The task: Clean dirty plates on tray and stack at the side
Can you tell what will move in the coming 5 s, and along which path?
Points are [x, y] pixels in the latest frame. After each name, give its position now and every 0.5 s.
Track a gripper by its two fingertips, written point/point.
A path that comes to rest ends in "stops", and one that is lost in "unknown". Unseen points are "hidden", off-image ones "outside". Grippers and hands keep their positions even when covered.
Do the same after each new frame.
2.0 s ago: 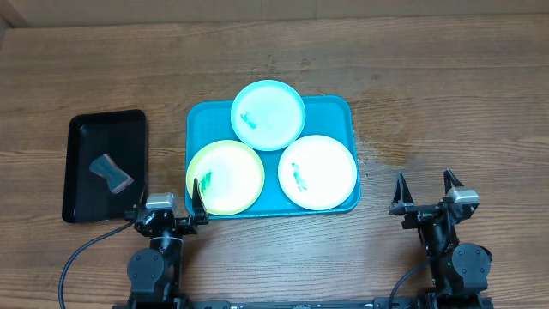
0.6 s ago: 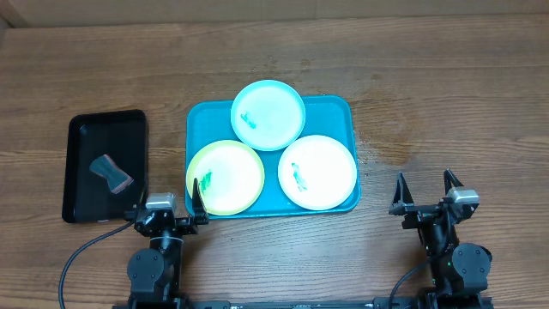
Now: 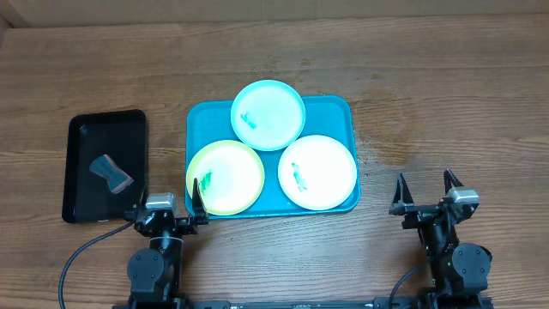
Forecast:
robot's left gripper: [148, 183]/[194, 180] [160, 169]/[208, 187] [126, 184]/[186, 214] [142, 128]/[195, 131] [84, 152]/[124, 124] [82, 183]/[110, 149] [105, 191]/[131, 165] [117, 184]/[122, 180] [98, 184]/[128, 157] [94, 175]/[123, 151] [100, 166]/[113, 156]

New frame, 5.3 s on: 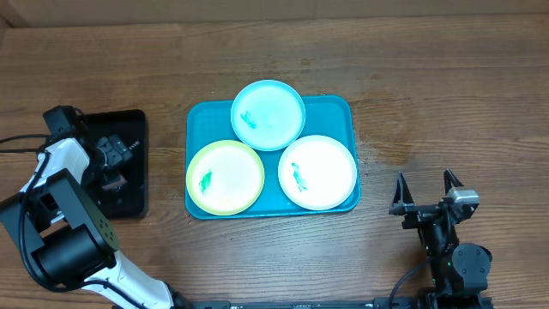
dark hourglass-shaped sponge: [109, 173] [96, 158] [76, 134] [87, 139] [83, 128] [79, 116] [140, 133] [225, 164] [229, 173] stops
robot's left gripper: [95, 178]/[124, 156] [113, 177]/[113, 177] [73, 126]/[73, 125] [108, 162]/[108, 162] [55, 119]/[55, 119] [89, 146]/[89, 146] [156, 116]/[157, 116] [232, 163]/[232, 163] [225, 164]/[235, 161] [161, 113]/[204, 99] [149, 125]/[194, 111]
robot's right gripper: [399, 174]/[444, 171] [399, 174]/[444, 171] [399, 174]/[444, 171] [399, 174]/[444, 171] [399, 174]/[444, 171] [399, 174]/[444, 171] [399, 174]/[444, 171] [399, 174]/[444, 171] [399, 174]/[444, 171] [399, 174]/[444, 171] [389, 210]/[428, 171]

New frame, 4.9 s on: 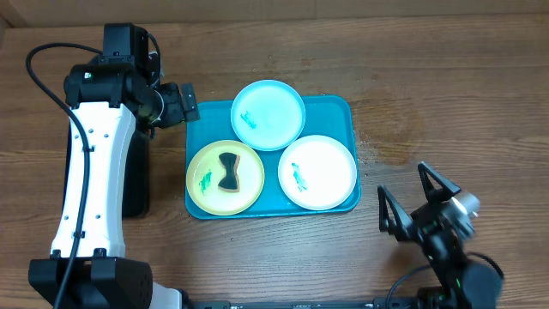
robot's left gripper: [149, 125]/[194, 111] [153, 126]/[197, 112] [155, 127]/[199, 113] [155, 128]/[199, 114] [156, 127]/[200, 113] [156, 128]/[200, 114] [160, 141]/[203, 128] [166, 146]/[202, 134] [192, 148]/[209, 143] [214, 163]/[229, 158] [222, 170]/[234, 167]
robot's right gripper: [381, 186]/[419, 163] [416, 187]/[468, 154] [362, 114]/[385, 94] [255, 138]/[283, 137] [254, 155]/[272, 154] [251, 169]/[269, 168] [258, 173]/[267, 172] [262, 177]/[269, 176] stops

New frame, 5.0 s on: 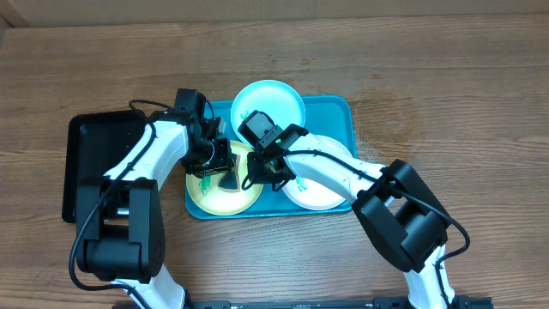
dark hourglass-shaped sponge: [229, 173] [226, 173] [197, 176] [211, 176] [209, 180] [208, 171] [224, 152] [202, 167] [174, 158] [112, 161] [112, 161]
yellow plate: [225, 178] [225, 178] [223, 178] [222, 179] [223, 179] [224, 179] [225, 179] [224, 179] [225, 178] [206, 144] [214, 130]
robot's left gripper: [222, 170]/[234, 167] [225, 174]/[226, 174] [189, 177]/[189, 177] [218, 171]/[219, 171] [209, 187]/[210, 187] [191, 150]/[191, 150] [226, 150]/[227, 150] [193, 170]/[193, 170] [159, 153]/[159, 153] [105, 159]/[106, 158] [104, 159]/[104, 159]
robot's right gripper: [264, 176]/[265, 176] [264, 176]/[265, 176] [262, 176]/[262, 176] [264, 176]/[264, 176] [264, 176]/[264, 176] [265, 176]/[265, 176] [265, 176]/[265, 176] [264, 175]/[264, 175] [264, 173]/[265, 173] [248, 131]/[248, 131] [249, 99]/[249, 99]

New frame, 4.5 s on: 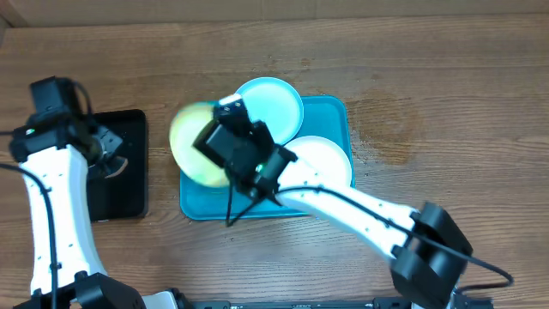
yellow plate: [206, 144] [214, 130] [222, 116] [283, 108] [359, 114] [396, 131] [399, 136] stops
light blue plate: [266, 112] [266, 112] [266, 112] [266, 112] [266, 112] [266, 112] [266, 112] [266, 112] [264, 113] [249, 126] [232, 144]
robot's right gripper: [248, 131]/[248, 131] [249, 99]/[249, 99] [252, 99]/[252, 99] [310, 100]/[310, 100] [419, 119]/[419, 119] [417, 131]/[429, 136] [367, 99]/[391, 107] [288, 103]/[317, 97] [291, 107]/[310, 103] [279, 114]/[279, 114] [253, 141]/[268, 136]

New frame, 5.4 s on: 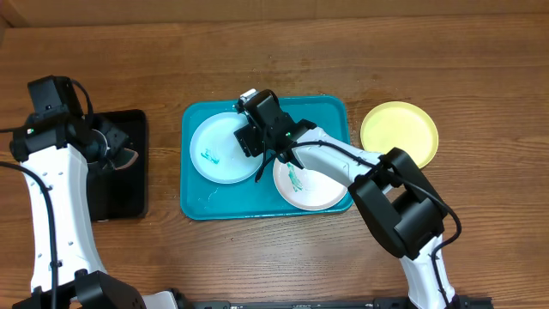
dark hourglass-shaped sponge: [122, 154] [140, 150] [181, 144] [212, 142] [218, 139] [220, 152] [193, 141] [212, 143] [209, 147] [209, 137] [228, 157]
robot's left gripper: [116, 150]/[116, 150] [137, 145]/[137, 145] [180, 139]/[181, 138] [211, 138]/[211, 138] [218, 134]/[218, 134] [216, 152]/[216, 152] [192, 138]/[192, 138] [222, 147]/[222, 147] [191, 153]/[191, 153] [216, 126]/[217, 126] [219, 156]/[219, 156]
robot's right gripper: [241, 138]/[262, 124] [254, 133]/[255, 132] [267, 138]/[267, 138] [266, 136]/[266, 136] [265, 141]/[265, 141] stops

